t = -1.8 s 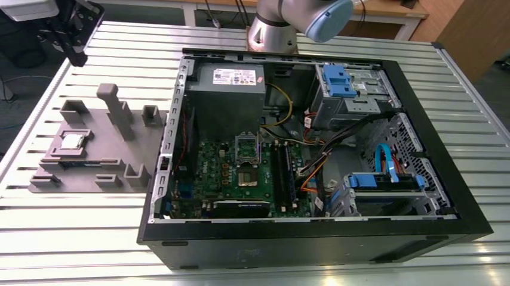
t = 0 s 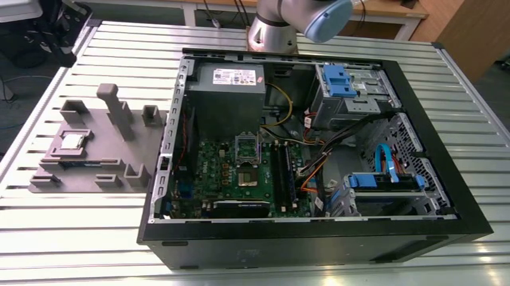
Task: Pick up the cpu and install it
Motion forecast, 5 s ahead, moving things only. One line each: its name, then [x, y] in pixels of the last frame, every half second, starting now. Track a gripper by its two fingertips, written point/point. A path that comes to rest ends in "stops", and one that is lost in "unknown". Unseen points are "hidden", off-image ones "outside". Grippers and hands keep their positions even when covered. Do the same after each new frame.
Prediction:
gripper: [74, 69]/[73, 69] [66, 70]/[66, 70] [58, 70]/[57, 70] [52, 71]/[51, 71] [44, 72]/[43, 72] [36, 72]/[36, 72] [30, 73]/[30, 73] [25, 74]/[25, 74] [21, 74]/[21, 74] stops

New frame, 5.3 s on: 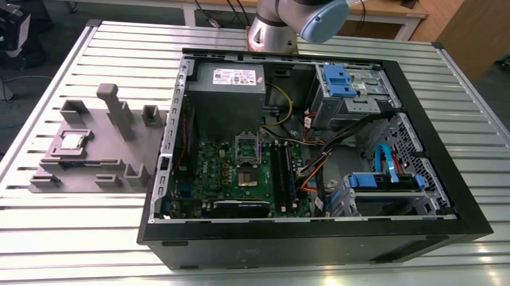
gripper: [24, 74]/[17, 73] [30, 74]/[9, 73] [35, 73]/[2, 71] [36, 73]/outside [36, 73]/outside [36, 73]/outside [37, 75]/outside [40, 79]/[3, 77] [43, 83]/[6, 82] stops

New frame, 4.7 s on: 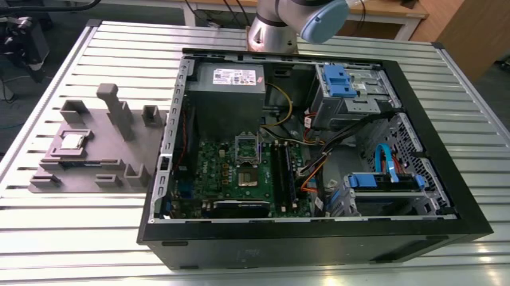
gripper: [44, 85]/[8, 84] [45, 86]/[9, 85] [45, 86]/[9, 85] [46, 87]/[10, 86] [48, 91]/[12, 90] [51, 97]/[15, 96] [53, 99]/[18, 100] [56, 103]/[21, 104] [59, 106]/[24, 107] stops

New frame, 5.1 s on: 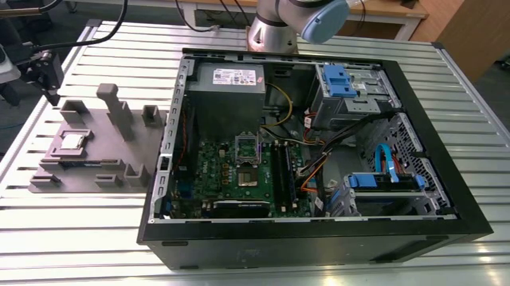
gripper: [60, 107]/[25, 109] [60, 108]/[26, 109] [59, 109]/[29, 110] [60, 111]/[31, 112] [62, 114]/[34, 115] [65, 118]/[37, 119] [67, 121]/[39, 122] [69, 125]/[42, 126] stops

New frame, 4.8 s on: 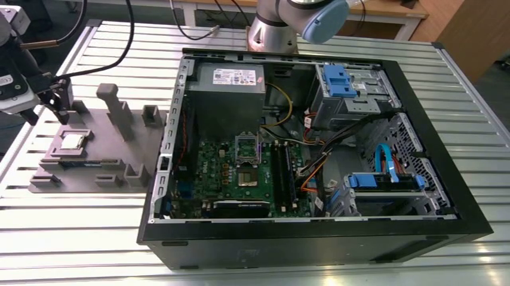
gripper: [70, 126]/[42, 127] [70, 126]/[43, 128] [74, 129]/[47, 130] [78, 132]/[51, 133] [80, 134]/[55, 136] [83, 137]/[57, 138] [87, 139]/[58, 141] [89, 142]/[60, 143] stops

